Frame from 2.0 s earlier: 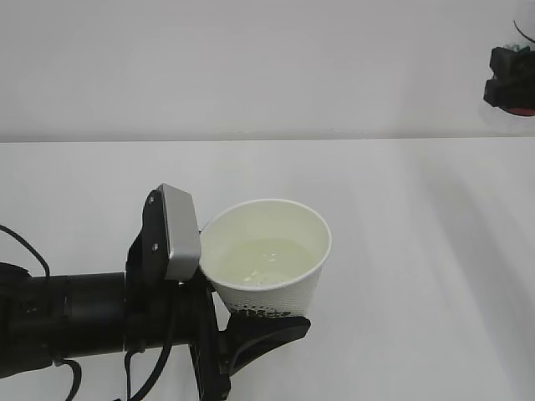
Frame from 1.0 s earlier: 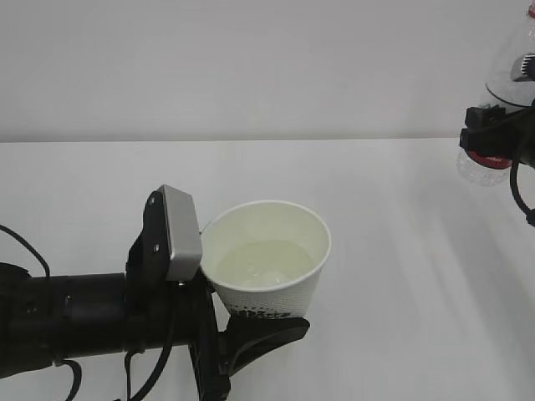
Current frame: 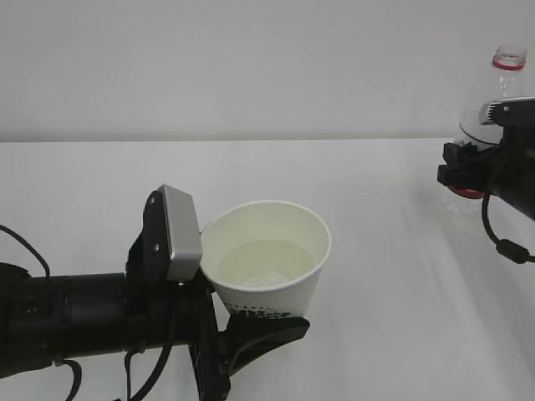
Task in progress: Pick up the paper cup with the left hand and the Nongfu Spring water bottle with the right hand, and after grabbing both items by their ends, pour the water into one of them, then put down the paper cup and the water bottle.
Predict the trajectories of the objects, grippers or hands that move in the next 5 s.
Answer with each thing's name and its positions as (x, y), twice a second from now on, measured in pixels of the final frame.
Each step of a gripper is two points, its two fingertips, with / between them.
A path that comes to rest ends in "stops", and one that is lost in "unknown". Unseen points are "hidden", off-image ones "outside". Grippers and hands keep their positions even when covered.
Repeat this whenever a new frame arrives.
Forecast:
clear water bottle with red label: (483, 136) (480, 142) (477, 147) (474, 152) (473, 154) stops
robot's right gripper: (451, 156)/(487, 152) (445, 169)/(480, 166) (444, 171)/(479, 168) (445, 167)/(480, 164) (437, 177)/(481, 173) (438, 163)/(484, 160) (444, 142)/(492, 138) (451, 123)/(500, 119) (461, 95)/(513, 90) (479, 70)/(533, 66) (503, 72)/outside

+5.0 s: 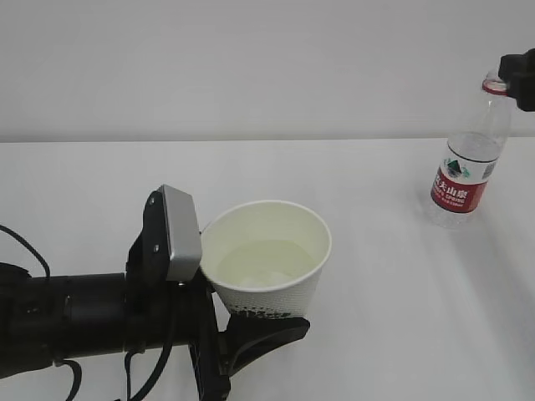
white paper cup: (265, 266) (265, 265) (265, 264) (265, 263) (265, 263) (265, 262) (258, 246) (237, 212) (206, 182) (150, 157) (96, 139)
robot's left gripper: (284, 274)/(302, 322) (285, 272)/(303, 320) (285, 271)/(304, 319) (285, 271)/(304, 319) (285, 271)/(304, 319) (285, 271)/(304, 319) (281, 260)/(301, 304) (260, 224)/(286, 257) (226, 198)/(255, 222) (169, 173)/(199, 189) (113, 155)/(145, 166)
robot's right gripper: (506, 71)/outside (527, 81)/outside (530, 140)/outside (530, 192)/outside (533, 239)/outside (527, 227)/outside (515, 223)/outside (519, 221)/outside stops

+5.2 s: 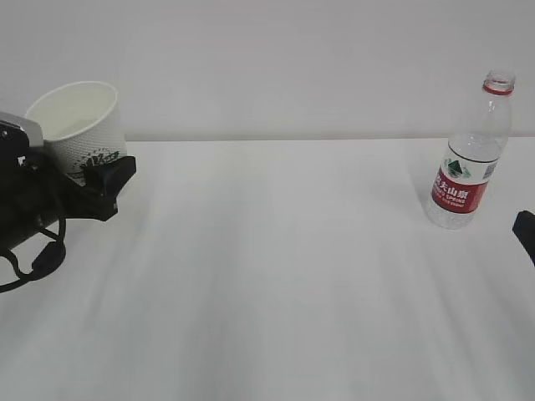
white paper cup: (81, 134) (48, 129) (14, 124) (26, 127) (39, 130) (48, 144) (55, 163) (60, 170) stops
robot's left gripper: (98, 152)/(132, 162) (58, 146)/(94, 151) (24, 145)/(61, 147) (29, 144)/(65, 145) (44, 138)/(79, 139) (55, 162)/(87, 162) (60, 176)/(92, 175) (65, 183)/(96, 183) (61, 185)/(101, 184) (53, 199)/(96, 198) (28, 208)/(76, 207)
robot's right gripper: (521, 225)/outside (521, 225)/outside (523, 224)/outside (525, 223)/outside (528, 222)/outside (530, 225)/outside (514, 234)/outside stops

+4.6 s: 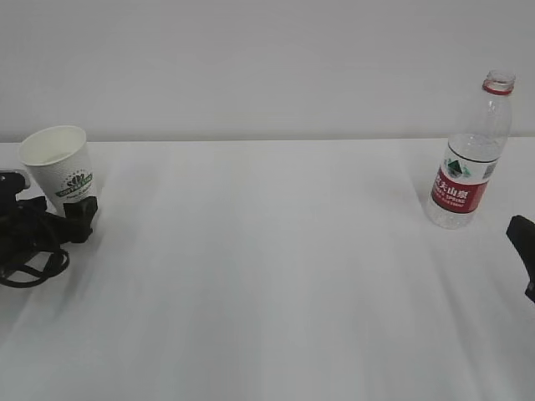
robot's left gripper: (49, 202)/(93, 201) (24, 205)/(72, 204) outside/(50, 188) outside/(18, 133) outside outside outside stops
robot's right gripper: (516, 230)/outside (513, 230)/outside (510, 223)/outside (513, 181)/outside outside outside outside outside stops

